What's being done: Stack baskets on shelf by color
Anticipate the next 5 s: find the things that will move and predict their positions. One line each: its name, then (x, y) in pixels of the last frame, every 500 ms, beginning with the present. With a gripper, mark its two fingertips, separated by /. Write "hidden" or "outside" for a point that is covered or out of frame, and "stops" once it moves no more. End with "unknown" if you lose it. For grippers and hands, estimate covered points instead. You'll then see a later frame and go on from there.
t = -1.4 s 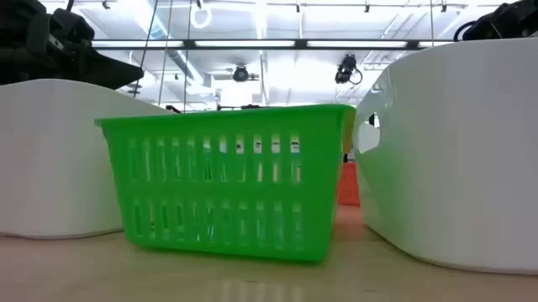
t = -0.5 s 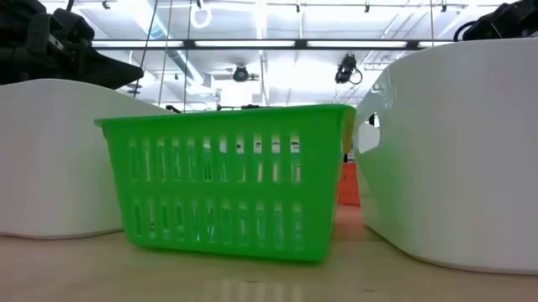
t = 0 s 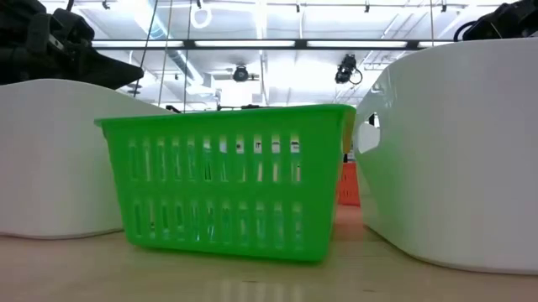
robot's left gripper: (144, 74)/(143, 72) (144, 74)/(143, 72) (144, 64)/(143, 62) (144, 56)/(142, 54) (145, 55)/(143, 52) (156, 81)/(154, 66) (150, 107)/(155, 101) (113, 119)/(116, 116) (92, 139)/(94, 142) (97, 148)/(99, 154) (99, 149)/(102, 154)
robot's right gripper: (423, 78)/(421, 80) (423, 78)/(421, 80) (423, 78)/(421, 80) (417, 75)/(416, 76) (416, 72)/(415, 73) (414, 65)/(413, 66) (405, 85)/(405, 87) (404, 74)/(405, 83) (403, 59)/(402, 69) (400, 67)/(400, 75) (386, 37)/(385, 44)

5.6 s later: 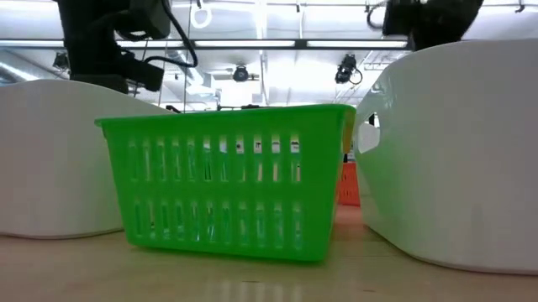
small green slotted basket: hidden hidden hidden hidden hidden hidden hidden (366, 53) (334, 88) (323, 102) (317, 112)
robot's left gripper: (112, 149)/(114, 153) (200, 102)/(206, 104) (243, 66)/(250, 65) (243, 73)/(247, 73) (240, 76)/(244, 75) (235, 82)/(239, 81) (234, 83)/(238, 82) (234, 83)/(238, 82) (232, 85)/(236, 85) (230, 86)/(233, 87) (228, 88)/(231, 89)
robot's right gripper: (406, 96)/(403, 106) (458, 137)/(468, 139) (447, 157)/(468, 159) (449, 162)/(471, 163) (464, 187)/(480, 182) (469, 187)/(470, 187) (438, 132)/(438, 132) (359, 49)/(359, 49) (307, 81)/(307, 81) (296, 93)/(299, 96) (296, 85)/(298, 89)

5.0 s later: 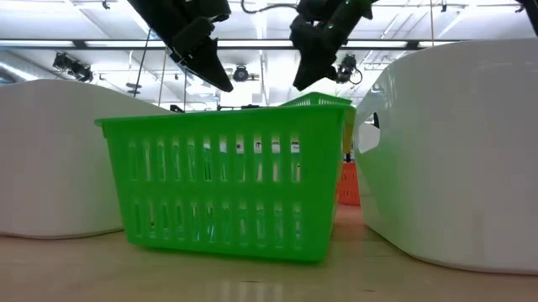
small green slotted basket: (317, 112) (317, 112) (317, 112) (317, 112) (330, 112) stops
robot's left gripper: (228, 88)/(231, 89) (227, 89)/(230, 90) (226, 91)/(229, 92) (224, 93)/(226, 94) (224, 93)/(226, 94) (224, 93)/(226, 94) (224, 93)/(226, 94) (229, 88)/(231, 90) (237, 114)/(233, 118) (235, 127)/(226, 133) (242, 146)/(229, 152)
robot's right gripper: (296, 85)/(298, 89) (324, 59)/(322, 61) (331, 94)/(325, 93) (333, 103)/(328, 104) (335, 111)/(335, 111) (337, 107)/(337, 107) (336, 106)/(335, 108) (318, 75)/(318, 79) (362, 43)/(358, 52) (390, 14)/(383, 25) (453, 47)/(444, 55)

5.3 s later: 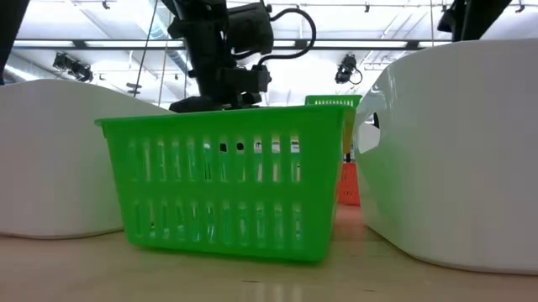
small white bin with handle cutouts: hidden hidden (227, 168) (216, 110) (213, 61) (222, 76) (211, 96) (212, 100) (214, 104) stops
robot's left gripper: (243, 149)/(230, 156) (237, 170)/(227, 175) (209, 161)/(209, 161) (191, 103)/(191, 103) (214, 34)/(213, 34) (217, 71)/(217, 71) (212, 93)/(212, 93) (217, 96)/(215, 97) (218, 96)/(217, 96) stops
robot's right gripper: (467, 50)/(458, 60) (457, 42)/(446, 53) (438, 48)/(428, 55) (432, 46)/(423, 53) (423, 38)/(414, 47) (409, 34)/(399, 46) (410, 41)/(399, 53) stops

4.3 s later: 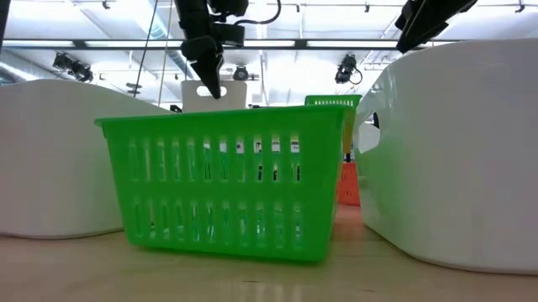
red slotted basket: (353, 184) (353, 184) (353, 184) (353, 184) (353, 184) (353, 184) (353, 184) (344, 157) (297, 52) (274, 40) (273, 74)
robot's left gripper: (218, 96)/(218, 96) (220, 95)/(219, 96) (226, 69)/(225, 68) (247, 23)/(247, 19) (282, 43)/(282, 38) (245, 29)/(244, 21) (236, 21)/(235, 13) (232, 24)/(231, 17) (214, 21)/(212, 13) (207, 16)/(206, 9) (206, 17)/(206, 10)
robot's right gripper: (409, 40)/(399, 52) (409, 40)/(399, 52) (409, 41)/(398, 52) (421, 50)/(405, 58) (446, 122)/(426, 122) (440, 150)/(418, 151) (440, 192)/(418, 189) (396, 159)/(394, 159) (304, 30)/(303, 30) (268, 23)/(268, 23) (267, 68)/(267, 68)

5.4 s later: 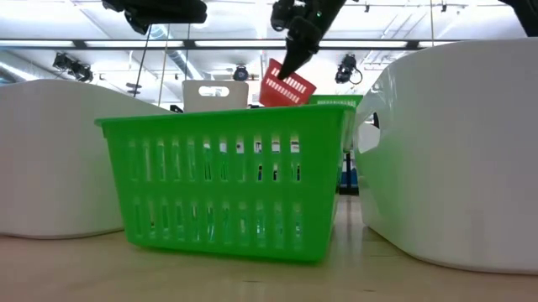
red slotted basket: (286, 86) (287, 86) (284, 85) (282, 91) (281, 110) stops
robot's left gripper: (206, 18)/(206, 11) (205, 20)/(205, 13) (205, 20)/(205, 13) (204, 21)/(204, 14) (204, 22)/(204, 15) (202, 26)/(202, 19) (202, 26)/(202, 20) (201, 29)/(201, 23) stops
robot's right gripper: (280, 79)/(280, 79) (280, 78)/(280, 78) (276, 77)/(277, 77) (275, 75)/(275, 76) (276, 75)/(276, 77) (297, 99)/(295, 100) (283, 98)/(281, 99) (286, 79)/(284, 79) (298, 93)/(296, 93) (291, 100)/(289, 100) (287, 98)/(287, 98)

